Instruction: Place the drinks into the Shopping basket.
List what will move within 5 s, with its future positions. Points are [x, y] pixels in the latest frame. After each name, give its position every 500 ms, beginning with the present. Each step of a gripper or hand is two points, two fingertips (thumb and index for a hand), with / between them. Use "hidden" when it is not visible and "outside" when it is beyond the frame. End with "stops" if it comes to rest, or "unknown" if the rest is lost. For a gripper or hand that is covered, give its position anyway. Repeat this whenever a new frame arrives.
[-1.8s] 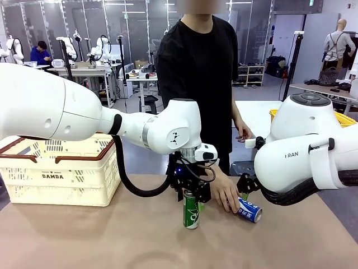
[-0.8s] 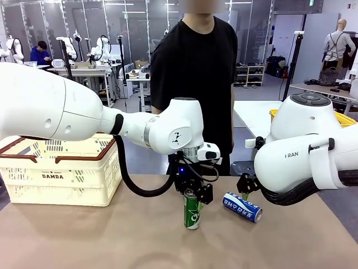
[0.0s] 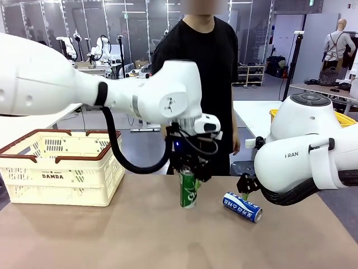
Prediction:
green soda can: [189, 188] [170, 158] [148, 148] [141, 149] [139, 148] [118, 134] [76, 117] [52, 119] [44, 122] [47, 127] [53, 139]
blue Pocari Sweat can: hidden hidden hidden [282, 97] [261, 101] [253, 105] [237, 108] [219, 107] [209, 107] [206, 108] [203, 109]
hand on the left: [175, 156]/[173, 161] [193, 173]/[190, 178] [192, 174]/[188, 177] [192, 171]/[187, 173] [191, 168]/[187, 170] [182, 167]/[179, 169] [166, 168]/[162, 169] [151, 170]/[147, 171] [144, 171]/[140, 172] stops
hand on the right: [234, 150]/[234, 155] [285, 99]/[294, 94] outside [286, 91]/[293, 96] [269, 92]/[275, 105] [262, 97]/[267, 111] [247, 100]/[248, 116] [229, 99]/[229, 116] [219, 100]/[219, 115] [214, 101]/[216, 116] [211, 101]/[215, 117]
robot's left gripper: [199, 187]/[185, 181] [182, 156]/[167, 150] [158, 147]/[144, 141] [152, 150]/[138, 144] [152, 151]/[139, 145] [134, 132]/[119, 129] [83, 111]/[69, 112] [58, 117]/[43, 118] [53, 119]/[38, 120] [54, 122]/[39, 123] [62, 135]/[48, 137]

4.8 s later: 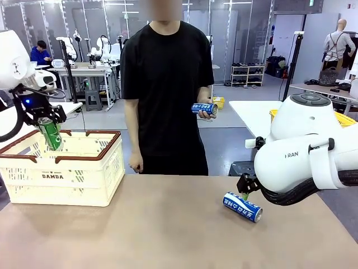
green soda can: [50, 134] [56, 147] [60, 160] [60, 169] [60, 171] [60, 171] hidden hidden hidden hidden hidden
blue Pocari Sweat can: [204, 109] [202, 110] [200, 110] [198, 110] stops
hand on the right: [211, 101]/[215, 117] [210, 101]/[214, 116] [209, 101]/[212, 115] [206, 100]/[210, 115] stops
robot's left gripper: [60, 130]/[45, 132] [65, 142]/[51, 144] [68, 156]/[55, 159] [67, 165]/[53, 167] [66, 168]/[53, 171] [68, 167]/[49, 170] [68, 166]/[47, 170] [66, 154]/[44, 157] [66, 155]/[44, 159] [66, 155]/[44, 159] [64, 145]/[42, 147]

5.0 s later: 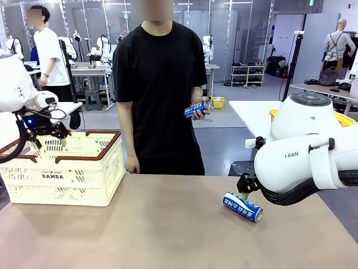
blue Pocari Sweat can: [196, 109] [195, 110] [193, 110] [194, 109] [202, 107] [210, 105] [225, 102] [234, 101] [235, 100] [229, 101] [222, 101]
hand on the left: [139, 172]/[134, 173] [137, 172]/[133, 174] [135, 173]/[130, 175] [137, 172]/[132, 174] [144, 171]/[139, 173] [151, 170]/[147, 172] [169, 167]/[165, 169] [178, 166]/[174, 169] [179, 167]/[175, 169] [173, 168]/[169, 170] [166, 170]/[162, 172]
hand on the right: [206, 99]/[210, 113] [204, 100]/[207, 114] [201, 100]/[205, 115] [203, 98]/[207, 113] [210, 96]/[214, 111] [217, 95]/[222, 109] [232, 92]/[237, 105] [242, 91]/[244, 106] [244, 91]/[247, 105] [238, 91]/[242, 104] [230, 91]/[234, 105]
robot's left gripper: [64, 145]/[42, 147] [57, 134]/[34, 131] [38, 165]/[20, 154] [31, 177]/[18, 164] stops
robot's right gripper: [274, 197]/[245, 197] [274, 197]/[245, 197] [274, 197]/[245, 197] [274, 197]/[245, 197] [273, 196]/[245, 197] [259, 183]/[239, 194] [260, 179]/[243, 191] [259, 183]/[243, 197] [253, 192]/[239, 206] [249, 198]/[236, 212] [246, 201]/[237, 211]

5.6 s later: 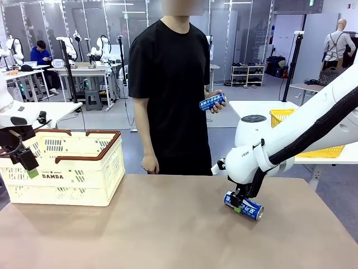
blue Pocari Sweat can: [244, 206] [242, 203] [246, 188] [243, 184] [221, 189] [199, 193] [189, 203] [184, 209] stops
blue Pocari Sweat can: [213, 101] [216, 101] [224, 101] [230, 104] [225, 104] [220, 104] [217, 105] [218, 106] [221, 107] [224, 108] hidden
hand on the left: [158, 172]/[153, 174] [163, 172]/[158, 174] [169, 168]/[165, 170] [200, 150]/[196, 155] [205, 130]/[204, 135] [209, 109]/[212, 115] [212, 104]/[217, 109] [216, 104]/[222, 109] [219, 104]/[225, 109] stops
hand on the right: [220, 91]/[225, 105] [224, 90]/[229, 104] [232, 91]/[235, 105] outside outside [221, 96]/[231, 105] [227, 111]/[233, 117] outside outside outside outside
robot's right gripper: [243, 205]/[241, 207] [245, 199]/[236, 206] [248, 184]/[235, 190] [245, 178]/[231, 185] [225, 183]/[212, 190] [200, 187]/[186, 193] [192, 196]/[179, 202] [187, 206]/[174, 212] [187, 205]/[172, 212] [190, 199]/[170, 208] [209, 185]/[189, 197]

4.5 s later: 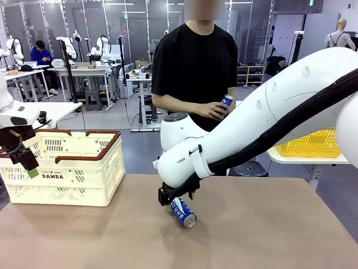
blue Pocari Sweat can: [224, 108] hidden [223, 110] [223, 111] [223, 113] [225, 118] [231, 147] [235, 181] [237, 191] stops
hand on the left: [222, 104]/[229, 108] [221, 104]/[228, 109] [221, 104]/[227, 109] [221, 105]/[228, 110] [221, 107]/[228, 112] [222, 112]/[229, 117] [227, 138]/[233, 145] [230, 169]/[234, 179] [226, 171]/[229, 180] [204, 162]/[203, 167] [180, 167]/[177, 171]
hand on the right: outside outside [229, 152]/[230, 157] [229, 153]/[230, 157] [228, 153]/[230, 157] [227, 152]/[229, 157] [226, 150]/[228, 154] [224, 147]/[226, 150] [226, 145]/[227, 148] [231, 148]/[233, 151] [232, 151]/[235, 154]
robot's left gripper: [33, 176]/[19, 163] [33, 176]/[19, 163] [33, 176]/[19, 163] [33, 176]/[19, 163] [33, 176]/[19, 162] [71, 169]/[56, 156] [122, 180]/[112, 162] [150, 189]/[142, 170] [155, 192]/[147, 174] [129, 190]/[120, 171] [100, 204]/[91, 185]
robot's right gripper: [190, 199]/[170, 208] [209, 185]/[189, 197] [265, 187]/[245, 200] [286, 191]/[268, 205] stops

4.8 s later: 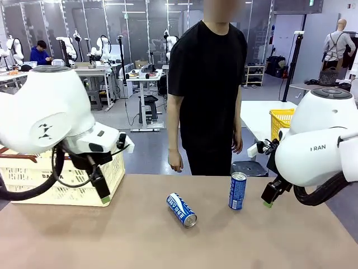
hand on the left: [182, 167]/[180, 171] [177, 166]/[174, 169] [167, 165]/[163, 167] [142, 164]/[139, 166] outside outside outside outside outside outside outside
hand on the right: [233, 150]/[235, 153] [230, 152]/[234, 155] [224, 155]/[227, 158] [209, 154]/[210, 157] [196, 151]/[197, 154] [190, 150]/[193, 153] stops
robot's left gripper: [108, 200]/[99, 180] [99, 205]/[90, 186] [104, 203]/[95, 183] [146, 193]/[142, 170] [166, 198]/[169, 176] [167, 200]/[173, 179] [170, 201]/[179, 180] [174, 200]/[188, 183] [169, 204]/[185, 190] [171, 209]/[188, 196] [170, 211]/[188, 198]

